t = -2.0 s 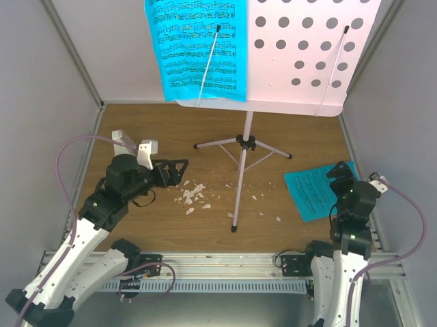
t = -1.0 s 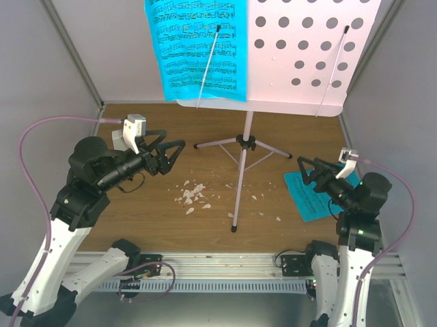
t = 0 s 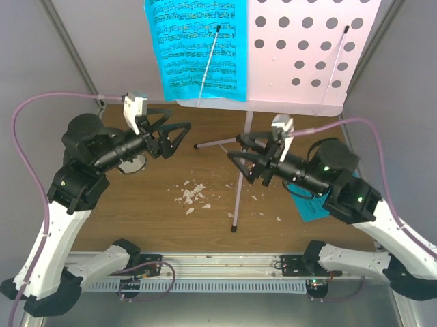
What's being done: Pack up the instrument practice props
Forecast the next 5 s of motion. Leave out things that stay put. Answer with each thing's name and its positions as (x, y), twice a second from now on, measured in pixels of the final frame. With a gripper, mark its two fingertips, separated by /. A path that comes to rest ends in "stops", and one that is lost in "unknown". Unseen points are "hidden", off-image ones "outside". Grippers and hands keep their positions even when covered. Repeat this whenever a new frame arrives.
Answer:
blue sheet music page: (199, 48) (199, 48) (199, 48) (199, 48) (199, 48) (200, 48) (203, 48) (206, 48) (209, 49) (211, 50) (257, 61)
robot's left gripper: (171, 111)/(189, 124) (181, 92)/(198, 102) (181, 91)/(198, 101) (181, 91)/(198, 102) (188, 86)/(202, 97) (203, 71)/(214, 78) (218, 68)/(226, 73) (207, 66)/(217, 72) (211, 63)/(223, 69) (218, 70)/(219, 71) (214, 70)/(215, 70)
robot's right gripper: (228, 153)/(241, 136) (237, 90)/(258, 81) (242, 83)/(255, 77) (234, 75)/(246, 69) (229, 70)/(235, 66) (233, 65)/(233, 65) (237, 64)/(238, 64) (240, 65)/(240, 65) (241, 66)/(241, 66) (240, 66)/(241, 66) (275, 68)/(275, 68)

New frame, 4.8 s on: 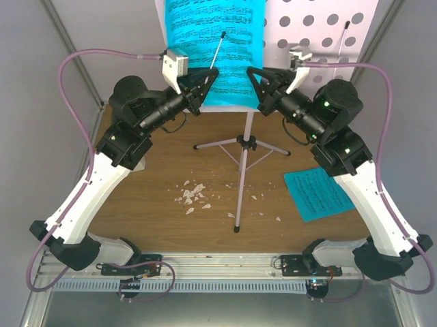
blue sheet music page: (216, 51) (319, 75) (299, 115) (248, 162) (238, 186) (267, 162) (300, 145) (318, 148) (320, 157) (320, 166) (314, 171)
robot's left gripper: (215, 70)/(216, 71) (212, 70)/(213, 71) (210, 69)/(215, 72) (190, 79)/(211, 97) (157, 121)/(184, 130) (142, 130)/(174, 140) (144, 139)/(175, 150) (145, 143)/(174, 154) stops
robot's right gripper: (250, 69)/(250, 69) (341, 72)/(341, 72) (353, 81)/(353, 81) (274, 145)/(274, 145) (262, 182)/(262, 182) (291, 166)/(291, 166) (322, 155)/(322, 155) (322, 160)/(322, 160) (327, 159)/(327, 159) (323, 173)/(323, 173) (327, 173)/(329, 194)

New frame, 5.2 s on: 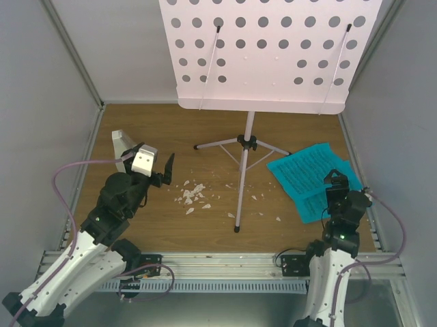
robot's left gripper: (144, 143)/(174, 154) (148, 145)/(177, 155) (185, 159)/(205, 166) (212, 178)/(227, 183) (231, 173)/(242, 177) (236, 171)/(245, 174) (241, 166)/(248, 169) (244, 168)/(246, 168) (239, 168)/(241, 169) (237, 169)/(239, 170) (236, 169)/(238, 170)
robot's right gripper: (334, 170)/(337, 192) (328, 143)/(343, 157) (281, 154)/(292, 156) (259, 149)/(267, 147) (257, 146)/(263, 143) (257, 146)/(261, 144) (253, 148)/(256, 146) (252, 146)/(254, 145) (250, 147)/(252, 145) (264, 147)/(284, 135) (269, 159)/(283, 161)

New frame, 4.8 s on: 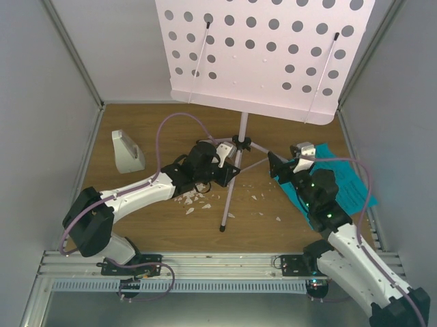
robot's right gripper: (270, 152)/(291, 147) (264, 153)/(269, 161) (253, 142)/(254, 153) (248, 144)/(249, 153) (247, 144)/(248, 150) (246, 145)/(247, 149) (244, 147)/(252, 146) (254, 141)/(263, 142) (251, 148)/(251, 154) (248, 147)/(247, 151) (247, 147)/(247, 149)

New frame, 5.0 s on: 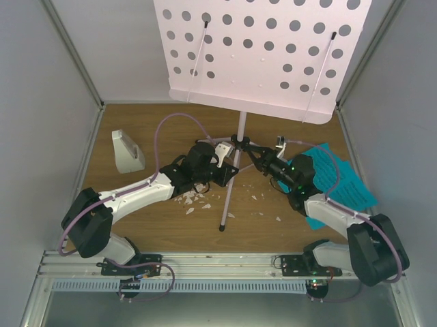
robot's right gripper: (247, 147)/(247, 149) (246, 147)/(249, 146) (254, 148)/(264, 144) (251, 147)/(257, 146) (247, 146)/(253, 143) (246, 147)/(247, 146) (246, 148)/(248, 146) (249, 151)/(264, 140) (257, 154)/(262, 159) (254, 146)/(251, 158) (249, 143)/(247, 153)

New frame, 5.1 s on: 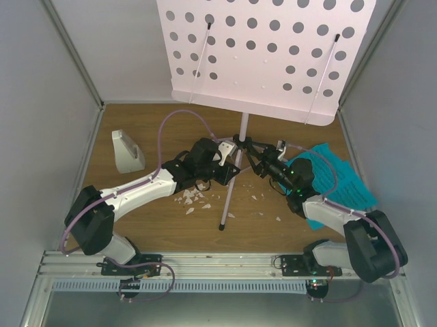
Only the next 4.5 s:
robot's right gripper: (249, 143)/(247, 152) (248, 144)/(247, 150) (247, 144)/(251, 146) (247, 148)/(264, 143) (255, 149)/(257, 156) (251, 144)/(251, 150) (249, 145)/(250, 146) (253, 142)/(258, 143) (264, 127)/(271, 123) (255, 120)/(260, 110)

